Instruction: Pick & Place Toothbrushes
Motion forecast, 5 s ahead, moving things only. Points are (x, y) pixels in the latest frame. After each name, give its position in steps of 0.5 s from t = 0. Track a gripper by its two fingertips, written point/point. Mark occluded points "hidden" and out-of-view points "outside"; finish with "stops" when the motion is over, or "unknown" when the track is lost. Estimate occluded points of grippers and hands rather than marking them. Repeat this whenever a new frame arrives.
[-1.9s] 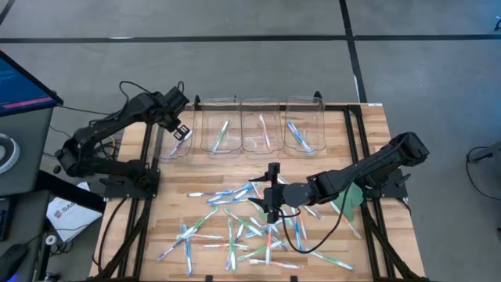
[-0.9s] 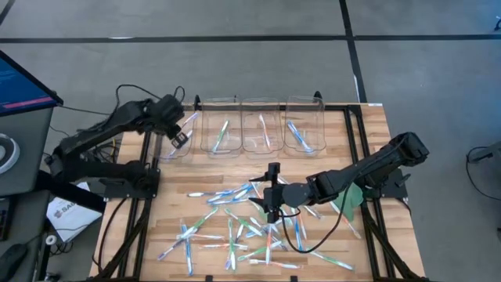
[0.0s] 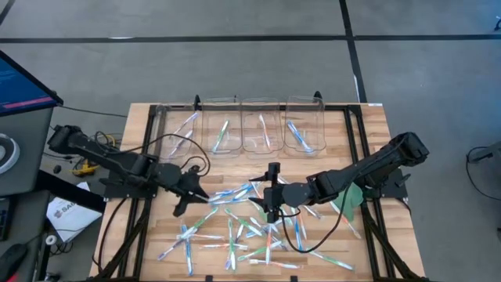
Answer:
robot's left gripper: (209, 197)/(209, 200) (211, 191)/(211, 195) (211, 187)/(210, 194) (208, 198)/(205, 211) (216, 213)/(210, 226) (203, 215)/(201, 226) (199, 217)/(199, 228) (198, 223)/(198, 231) (200, 225)/(200, 225) stops

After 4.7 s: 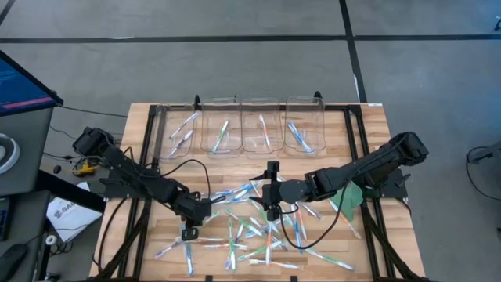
green toothbrush: (200, 225) (200, 225) (200, 225) (200, 225) (201, 219) (206, 213) (217, 154) (226, 113) (225, 123) (220, 125) (225, 130)
robot's left gripper: (201, 225)/(201, 225) (200, 223)/(200, 224) (201, 218)/(202, 226) (201, 218)/(202, 227) (202, 222)/(202, 223) (207, 212)/(207, 212) (223, 158)/(223, 159) (227, 114)/(227, 114) (225, 123)/(225, 123) (218, 124)/(220, 125) (218, 121)/(221, 124)

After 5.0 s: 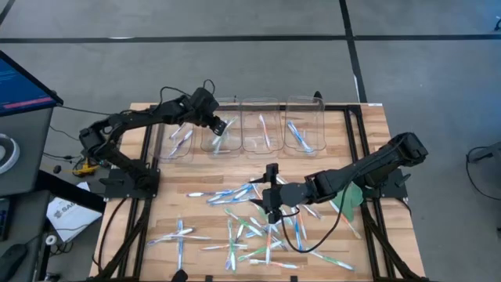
orange toothbrush: (259, 196) (259, 196) (259, 196) (259, 196) (260, 196) hidden hidden hidden (270, 133) (262, 132) (260, 135)
orange toothbrush: (301, 220) (301, 220) (301, 220) (301, 220) (301, 220) (304, 217) (308, 214) (311, 211) stops
robot's left gripper: (218, 121)/(221, 124) (221, 141)/(222, 145) (217, 187)/(216, 192) (217, 187)/(216, 191) (221, 185)/(220, 190) (227, 192)/(227, 197) (227, 199)/(227, 204) stops
robot's right gripper: (250, 200)/(249, 183) (255, 206)/(256, 190) (259, 196)/(263, 183) (261, 199)/(265, 186) (260, 203)/(263, 190) (260, 200)/(262, 191) (265, 192)/(265, 191) (264, 156)/(264, 156) (263, 127)/(264, 126) (255, 129)/(256, 127) (254, 130)/(256, 128)

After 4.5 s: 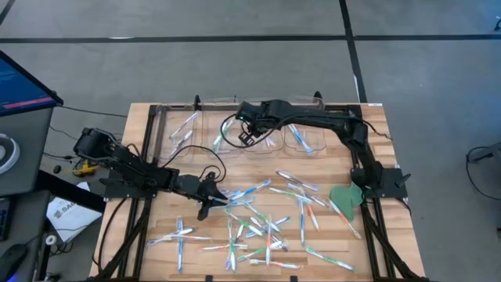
robot's right gripper: (255, 129)/(256, 127) (254, 130)/(256, 128) (259, 135)/(261, 132) (266, 173)/(267, 169) (273, 211)/(273, 207) (263, 217)/(262, 212) (263, 213)/(263, 209) (278, 208)/(277, 204) (301, 187)/(302, 183) (310, 190)/(312, 187) (311, 210)/(315, 205)

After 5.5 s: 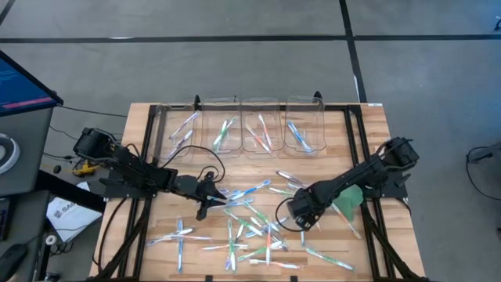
orange toothbrush: (312, 211) hidden hidden hidden hidden (257, 131) stops
blue toothbrush: (302, 222) (301, 231) (299, 240) stops
green toothbrush: (330, 259) (334, 264) (339, 270) stops
robot's right gripper: (312, 219)/(319, 210) (318, 218)/(319, 217) (314, 197)/(314, 197) (275, 146)/(275, 145) (260, 133)/(261, 132) (261, 130)/(268, 123) (264, 159)/(268, 147) (262, 184)/(260, 172) stops

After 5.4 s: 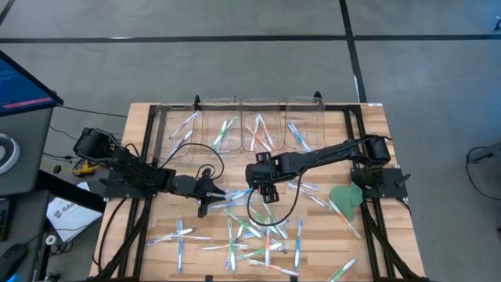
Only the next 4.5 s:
blue toothbrush: (251, 190) (251, 190) (251, 190) (251, 190) (255, 186) (260, 181) hidden (306, 126) (305, 126) (310, 133)
robot's right gripper: (260, 186)/(258, 174) (265, 193)/(261, 182) (264, 192)/(260, 182) (263, 192)/(261, 185) (263, 188)/(263, 187) (274, 180)/(274, 180) (282, 153)/(282, 153) (312, 125)/(312, 125) stops

